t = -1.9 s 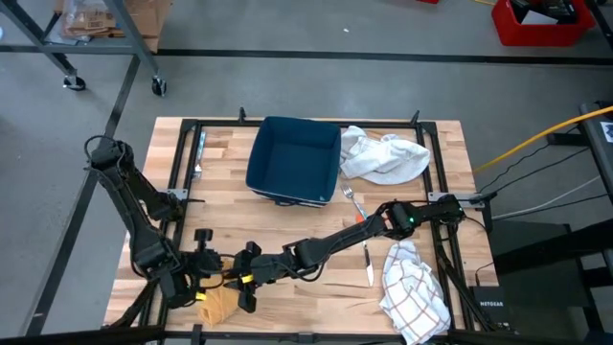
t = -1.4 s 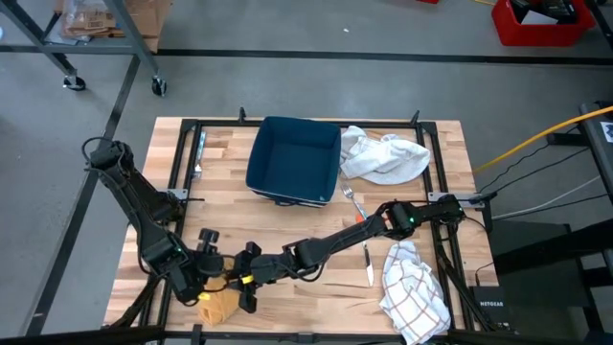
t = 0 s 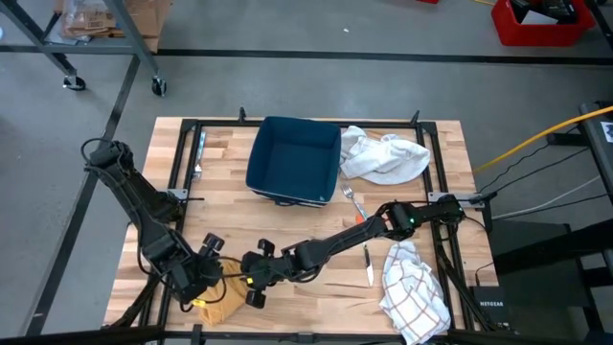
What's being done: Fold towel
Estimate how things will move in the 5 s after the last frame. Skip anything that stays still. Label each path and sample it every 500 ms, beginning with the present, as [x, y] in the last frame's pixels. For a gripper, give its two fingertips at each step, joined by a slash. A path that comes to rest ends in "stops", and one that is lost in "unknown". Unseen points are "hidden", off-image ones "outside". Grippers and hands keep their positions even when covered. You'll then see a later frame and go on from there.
orange towel: [218, 292] [222, 290] [233, 266] [238, 234] [244, 227] stops
robot's left gripper: [218, 269]/[210, 281] [223, 264]/[221, 268] [228, 236]/[228, 236] [223, 178]/[223, 178] [226, 192]/[226, 192] [226, 196]/[226, 196] stops
robot's right gripper: [240, 279]/[242, 273] [241, 285]/[242, 278] [242, 294]/[243, 287] [259, 327]/[258, 320] [251, 295]/[253, 288] [242, 254]/[247, 248] [245, 238]/[251, 233] [240, 248]/[245, 242] [241, 252]/[245, 246] [237, 255]/[240, 249] [237, 260]/[239, 254]

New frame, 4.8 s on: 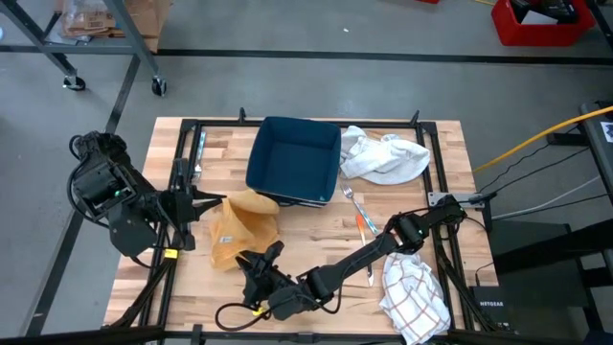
orange towel: [243, 228] [243, 228] [244, 228] [244, 229] [244, 229] [244, 229] [246, 230] [255, 233] [263, 236] stops
robot's left gripper: [228, 198]/[228, 198] [228, 198]/[228, 198] [228, 198]/[228, 198] [228, 198]/[228, 198] [230, 201]/[230, 201] [230, 201]/[230, 201] [235, 203]/[235, 203] [263, 193]/[263, 193] [275, 210]/[275, 210] [264, 228]/[264, 228] [261, 211]/[261, 211]
robot's right gripper: [237, 255]/[240, 249] [237, 263]/[240, 256] [237, 266]/[240, 259] [239, 269]/[241, 262] [237, 254]/[240, 248] [241, 253]/[244, 247] [238, 267]/[243, 259] [262, 256]/[269, 251] [267, 241]/[275, 237] [266, 238]/[274, 234] [267, 249]/[275, 244]

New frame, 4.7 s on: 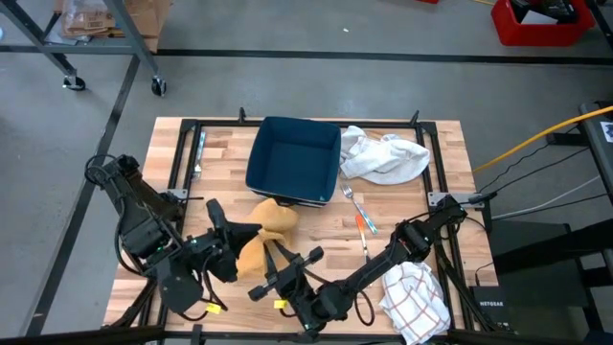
robot's left gripper: [262, 226]/[262, 226] [262, 200]/[262, 200] [268, 178]/[268, 178] [265, 185]/[265, 185] [250, 183]/[250, 183] [247, 187]/[247, 187] [247, 187]/[247, 187] [247, 187]/[247, 187] [247, 187]/[247, 187] [247, 188]/[247, 188] [249, 205]/[249, 205]
robot's right gripper: [266, 242]/[273, 237] [273, 266]/[280, 261] [268, 270]/[284, 257] [259, 236]/[277, 225] [259, 231]/[275, 222] [257, 231]/[273, 222] [258, 241]/[273, 232] [262, 240]/[272, 235] [266, 239]/[268, 237] [269, 232]/[270, 231] [280, 223]/[281, 222]

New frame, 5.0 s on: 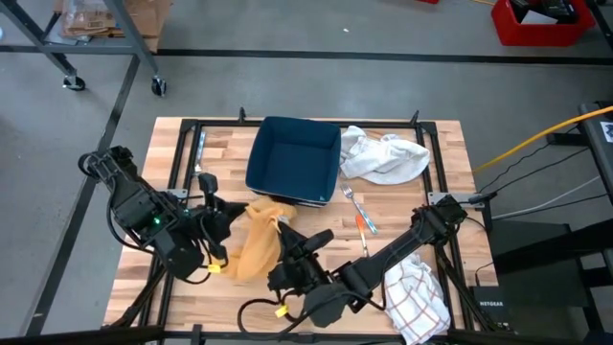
orange towel: [259, 240] [263, 244] [269, 245] [270, 246] [269, 246] [269, 246] [268, 247] [269, 251] [271, 255] [270, 228] [252, 175]
robot's left gripper: [249, 205]/[249, 205] [244, 220]/[244, 230] [258, 248]/[261, 259] [248, 259]/[249, 270] [245, 247]/[247, 258] [253, 243]/[255, 253] [255, 232]/[259, 241] [255, 231]/[256, 234] [247, 244]/[247, 244] [219, 191]/[219, 191] [165, 93]/[165, 93]
robot's right gripper: [280, 223]/[281, 222] [285, 235]/[285, 235] [285, 236]/[285, 235] [286, 235]/[286, 235] [286, 235]/[286, 234] [286, 234]/[286, 234] [286, 234]/[286, 234] [286, 234]/[286, 234] [293, 224]/[294, 224] [313, 161]/[313, 161] [319, 104]/[319, 104]

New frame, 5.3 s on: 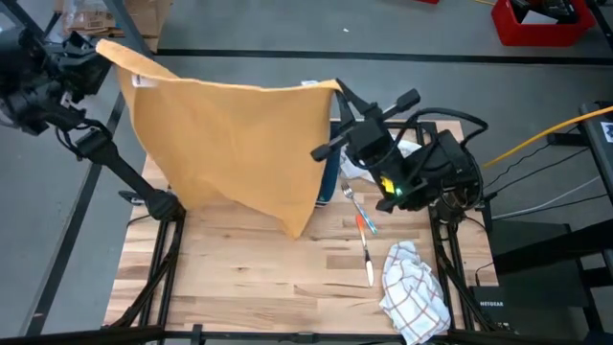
orange towel: [235, 139] [253, 183] [258, 191] [255, 150] [251, 131] [266, 191] [269, 257] [274, 290] [277, 288] [283, 283] [284, 279]
robot's left gripper: [136, 54]/[136, 54] [164, 132]/[164, 132] [156, 134]/[156, 134] [125, 43]/[125, 43] [127, 47]/[127, 47] [154, 158]/[154, 158] [143, 248]/[143, 248] [151, 297]/[151, 297] [183, 248]/[183, 248] [205, 248]/[205, 248] [216, 240]/[216, 240]
robot's right gripper: [335, 81]/[335, 81] [339, 134]/[339, 134] [362, 159]/[362, 159] [386, 71]/[387, 71] [373, 88]/[374, 88] [384, 179]/[384, 179] [379, 259]/[379, 259] [374, 301]/[374, 300] [362, 266]/[362, 265] [344, 251]/[344, 251] [331, 243]/[331, 243]

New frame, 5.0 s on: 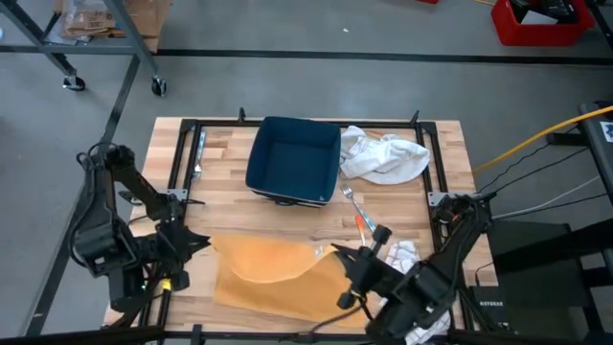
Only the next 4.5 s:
orange towel: [284, 279] [275, 287] [277, 284] [279, 280] [281, 277] [281, 278] [281, 277] [284, 278] [284, 283] [283, 289]
robot's left gripper: [216, 240]/[216, 240] [194, 275]/[194, 275] [192, 255]/[192, 255] [217, 236]/[217, 236] [226, 220]/[226, 220] [211, 232]/[211, 232] [213, 229]/[213, 229] [212, 232]/[212, 232] [204, 279]/[204, 279] [201, 321]/[201, 321]
robot's right gripper: [331, 243]/[331, 243] [322, 256]/[322, 256] [326, 251]/[326, 251] [332, 231]/[332, 231] [327, 217]/[327, 217] [342, 261]/[342, 261] [338, 252]/[338, 252] [348, 245]/[348, 245] [356, 301]/[356, 301] [359, 337]/[359, 337]

